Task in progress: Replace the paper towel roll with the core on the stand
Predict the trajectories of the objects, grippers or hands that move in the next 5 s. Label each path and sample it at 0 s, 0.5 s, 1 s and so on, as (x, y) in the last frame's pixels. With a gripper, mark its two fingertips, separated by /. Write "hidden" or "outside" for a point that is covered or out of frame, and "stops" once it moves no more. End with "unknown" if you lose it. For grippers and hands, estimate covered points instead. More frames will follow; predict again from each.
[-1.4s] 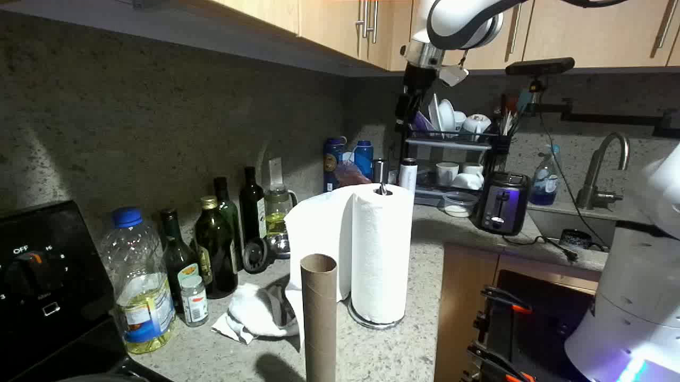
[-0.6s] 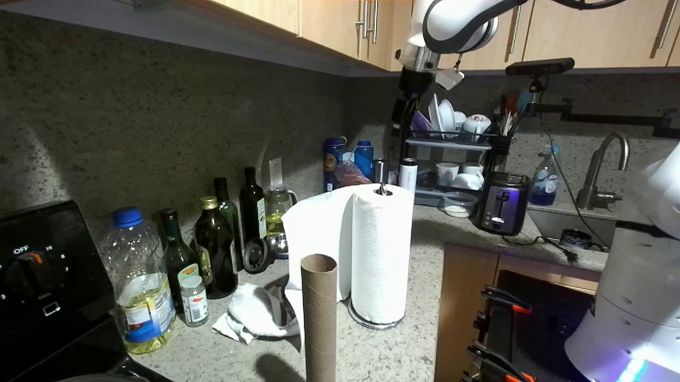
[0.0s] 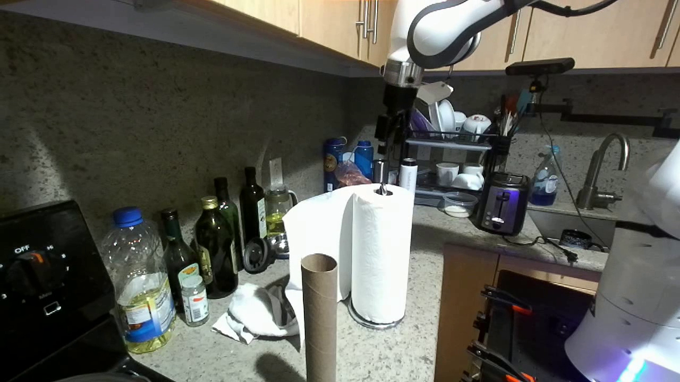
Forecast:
gripper: (396, 144)/(382, 153) (391, 156)/(375, 165) (390, 155)/(374, 164) (398, 157)/(383, 166) (409, 165)/(391, 170) (418, 172)/(400, 170) (411, 187)/(394, 184) (412, 188)/(395, 185) (411, 194)/(392, 190) (407, 197)/(387, 192) (408, 200)/(387, 195)

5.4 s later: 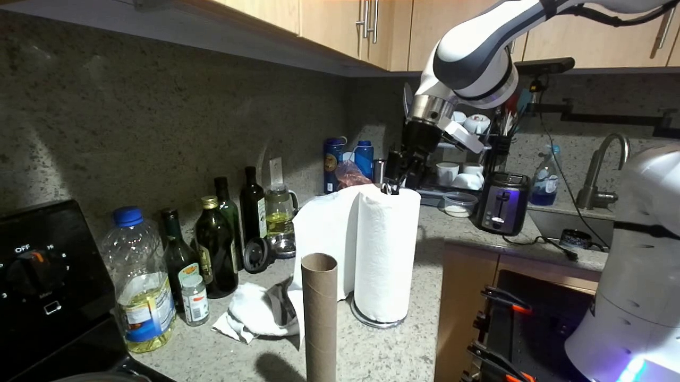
white paper towel roll: (385, 255) (379, 250) (376, 242) (377, 231) (375, 212) (373, 195) (371, 175) (368, 152) (364, 125) (363, 101) (371, 75)
metal wire towel stand: (382, 261) (379, 261) (376, 260) (375, 259) (372, 259) (369, 260) (368, 259) (364, 257) (358, 254) stops
gripper: (402, 204)/(390, 202) (396, 202)/(388, 201) (391, 193)/(384, 193) (389, 181)/(382, 181) (385, 162)/(379, 162) (382, 143)/(375, 143) (380, 121)/(373, 120) (377, 97)/(371, 94) (375, 70)/(369, 66) (378, 46)/(372, 42) (389, 15)/(384, 11)

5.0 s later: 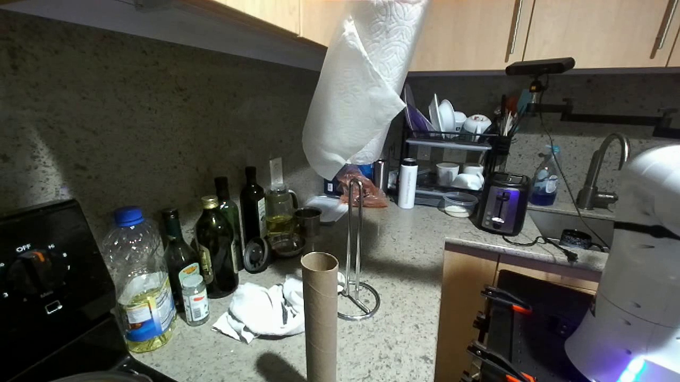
white paper towel roll: (371, 75) (385, 59) (400, 71) (410, 98) (415, 127) (407, 157) (398, 180) (395, 197) (397, 212) (401, 220) (402, 226)
gripper: (389, 15)/(384, 11) outside (424, 16)/(416, 12) (441, 55)/(432, 51) (439, 87)/(430, 83) (430, 120)/(420, 117) (421, 143)/(411, 140) (414, 159)/(404, 157) (416, 174)/(406, 172) (419, 181)/(409, 179) (421, 187)/(410, 185)

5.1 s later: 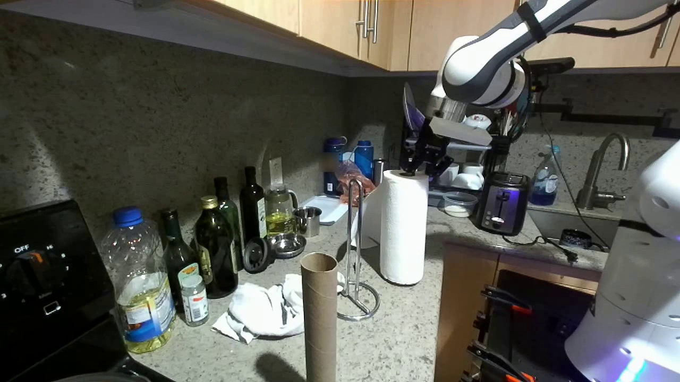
gripper: (421, 188)/(410, 186) (419, 190)/(409, 188) (417, 190)/(407, 188) (417, 190)/(404, 188) (425, 186)/(397, 181) (421, 172)/(393, 166) (418, 156)/(390, 152) (414, 153)/(387, 149) (412, 152)/(387, 150) (402, 151)/(381, 150) (396, 169)/(381, 171)

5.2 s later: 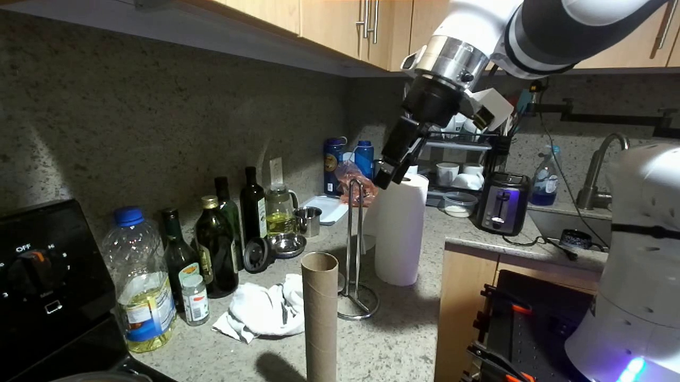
brown cardboard tube: (320, 333) (320, 333) (320, 333) (320, 333) (320, 333) (320, 333) (320, 333) (320, 334) (320, 335) (320, 332) (335, 305)
gripper: (392, 181)/(379, 185) (380, 193)/(370, 200) (379, 193)/(369, 200) (378, 201)/(368, 204) (368, 214)/(357, 218) (344, 234)/(327, 244) (326, 250)/(311, 262) (322, 247)/(308, 257) (316, 257)/(314, 258) (318, 260)/(318, 260) (336, 221)/(336, 222)

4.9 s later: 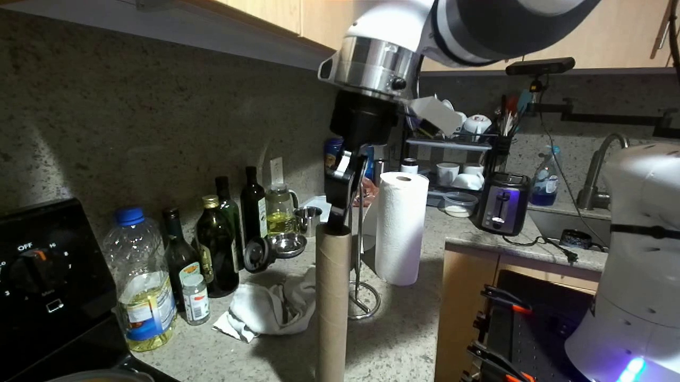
brown cardboard tube: (331, 311) (351, 261) (358, 207) (366, 152) (375, 117) (387, 91) (395, 69) (394, 66) (390, 76) (384, 92) (384, 103)
gripper: (332, 228)/(331, 229) (358, 173)/(358, 173) (372, 119)/(372, 119) (394, 68)/(394, 68) (408, 39)/(407, 39) (425, 12)/(425, 12) outside outside (419, 5)/(419, 5) (409, 20)/(409, 20) (408, 29)/(408, 29)

